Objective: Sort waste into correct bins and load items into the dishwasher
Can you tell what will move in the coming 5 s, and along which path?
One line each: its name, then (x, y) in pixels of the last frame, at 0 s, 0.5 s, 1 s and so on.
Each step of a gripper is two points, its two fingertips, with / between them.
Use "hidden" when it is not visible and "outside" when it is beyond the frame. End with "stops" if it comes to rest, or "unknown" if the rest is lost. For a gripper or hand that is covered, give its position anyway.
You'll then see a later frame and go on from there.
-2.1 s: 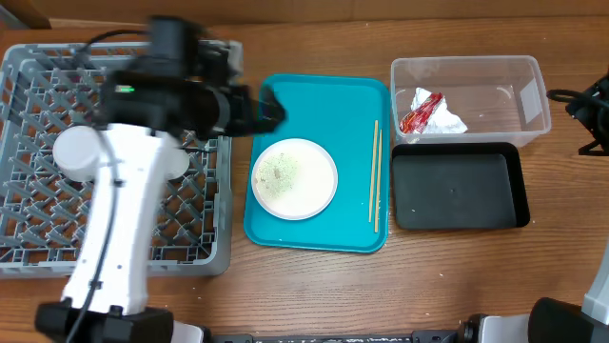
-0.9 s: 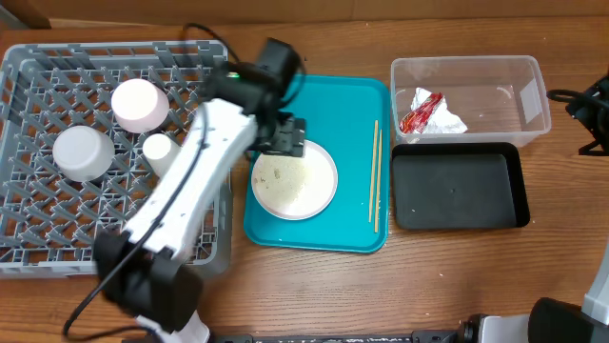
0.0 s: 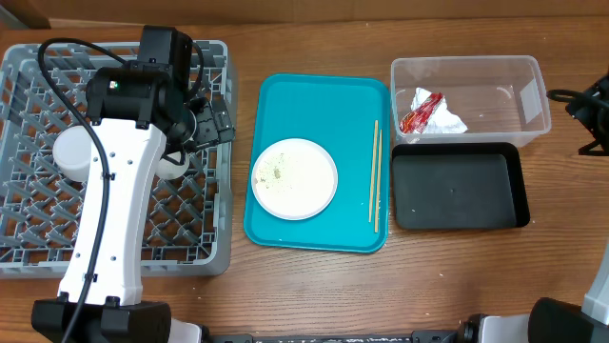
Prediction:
white plate: (294, 179) (294, 179) (294, 179) (294, 179) (294, 179) (294, 179) (294, 179) (304, 180) (317, 181) (323, 182) (323, 182)
robot's right gripper: (601, 115)/outside (601, 115)/outside (594, 93)/outside (453, 79)/(491, 115) (339, 124)/(384, 137) (326, 167)/(328, 168) (328, 179)/(328, 179) (337, 183)/(337, 183) (361, 189)/(361, 189) (338, 164)/(344, 166) (275, 180)/(312, 181)

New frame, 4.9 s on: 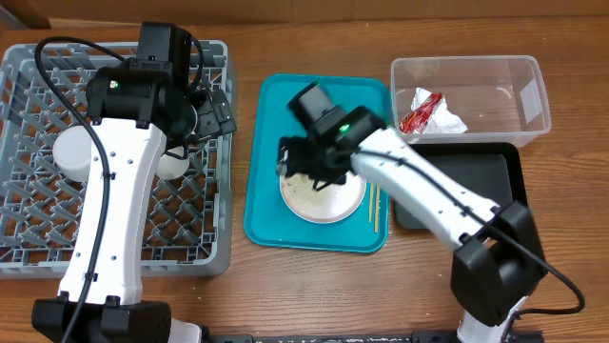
white plate: (323, 182) (323, 182) (323, 182) (323, 182) (323, 182) (323, 182) (323, 183) (326, 186) (331, 189) (335, 194) (328, 185)
robot's right gripper: (279, 169)/(317, 175) (256, 205)/(298, 189) (271, 206)/(299, 197) (280, 216)/(304, 205) (292, 222)/(309, 213) (296, 224)/(310, 216) (300, 227)/(312, 219) (302, 225)/(310, 221) (304, 225)/(309, 222) (298, 214)/(299, 214) (291, 193)/(291, 193)

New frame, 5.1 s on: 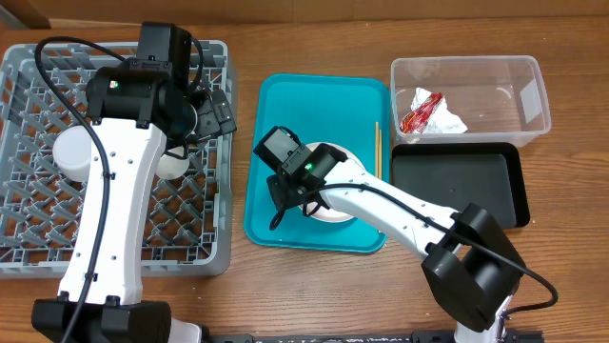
white plate: (325, 182) (331, 179) (333, 176) (329, 171) (329, 173) (329, 177) (329, 180) (329, 181) (332, 181) (339, 176) (347, 172)
robot's right gripper: (290, 190)/(290, 190) (298, 184)/(298, 184) (299, 171)/(299, 171) (300, 168)/(300, 168) (285, 176)/(302, 172) (282, 178)/(304, 173) (279, 201)/(298, 194) (287, 202)/(298, 198) (293, 196)/(293, 196) (302, 187)/(302, 187) (312, 185)/(312, 185)

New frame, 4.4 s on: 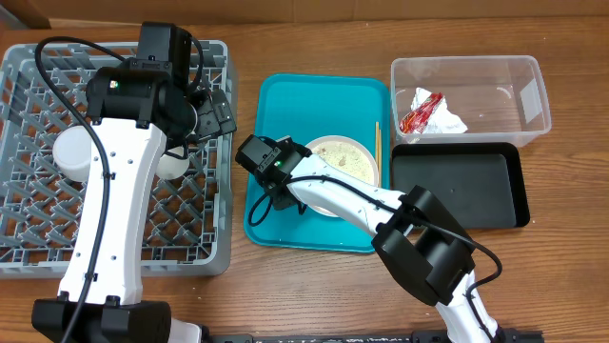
white plate: (337, 176) (345, 172) (354, 169) (350, 160) (369, 156) (387, 147) (423, 155) (456, 159) (470, 155) (478, 149) (479, 142)
clear plastic bin: (470, 100) (470, 100) (470, 100) (470, 100) (478, 98) (485, 97) stops
robot's right gripper: (299, 189)/(299, 188) (311, 185)/(311, 185) (317, 181)/(318, 181) (312, 170)/(312, 170) (321, 164)/(321, 164) (347, 141)/(347, 141) (376, 145)/(376, 145) (422, 130)/(422, 130) (446, 119)/(446, 119) (472, 106)/(472, 106) (475, 98)/(475, 98)

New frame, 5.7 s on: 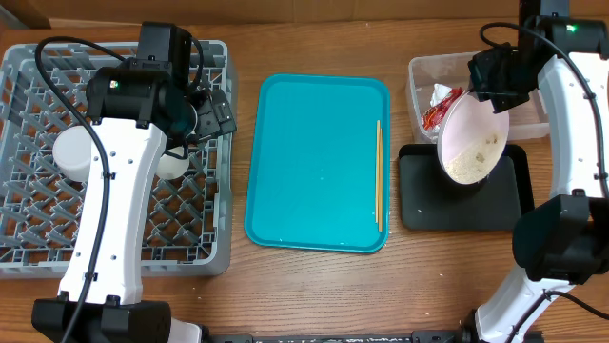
white plate: (473, 137) (470, 137) (469, 136) (467, 135) (467, 137) (465, 139) (466, 141) (455, 134) (450, 128) (450, 129) (438, 128)
robot's right gripper: (469, 91)/(469, 91) (472, 91)/(472, 91) (471, 90)/(471, 90) (470, 87)/(470, 87) (470, 94)/(470, 94) (465, 91)/(465, 91) (471, 95)/(471, 95) (463, 84)/(463, 84) (461, 82)/(461, 82) stops

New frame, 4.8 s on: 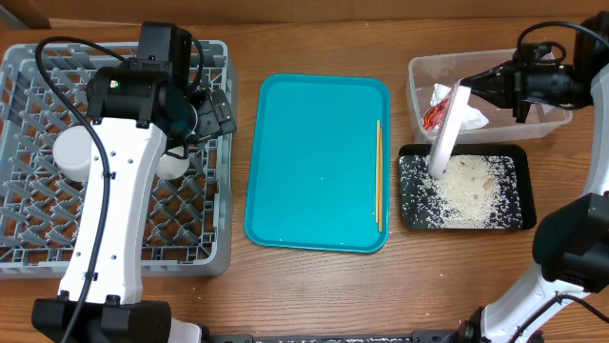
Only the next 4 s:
white plate: (449, 131) (421, 123) (385, 127) (344, 149) (322, 161) (313, 164) stops
robot's left gripper: (172, 142)/(224, 123) (172, 142)/(224, 123) (172, 142)/(224, 123) (172, 142)/(224, 123) (172, 142)/(224, 123) (172, 142)/(224, 123) (172, 142)/(224, 123) (174, 143)/(225, 122) (239, 146)/(286, 130)
robot's right gripper: (461, 85)/(461, 85) (453, 78)/(453, 78) (354, 94)/(354, 94) (312, 118)/(312, 118) (284, 132)/(302, 140) (294, 126)/(328, 140) (422, 74)/(468, 104) (510, 73)/(551, 113) (512, 73)/(553, 113)

